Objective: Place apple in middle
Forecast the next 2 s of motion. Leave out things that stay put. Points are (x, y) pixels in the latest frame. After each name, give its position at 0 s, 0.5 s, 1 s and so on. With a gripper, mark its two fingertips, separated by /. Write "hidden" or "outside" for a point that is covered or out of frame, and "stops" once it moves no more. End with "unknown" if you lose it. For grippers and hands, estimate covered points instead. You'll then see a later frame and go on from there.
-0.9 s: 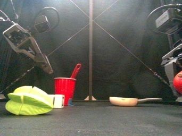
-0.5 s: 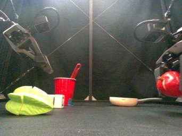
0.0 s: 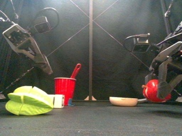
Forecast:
red apple: (157, 91) (153, 98) (153, 100) (154, 100) (157, 100)
right gripper: (146, 96)/(161, 98) (143, 102)/(156, 107) (143, 101)/(157, 107) (142, 99)/(154, 103) (137, 84)/(148, 80)

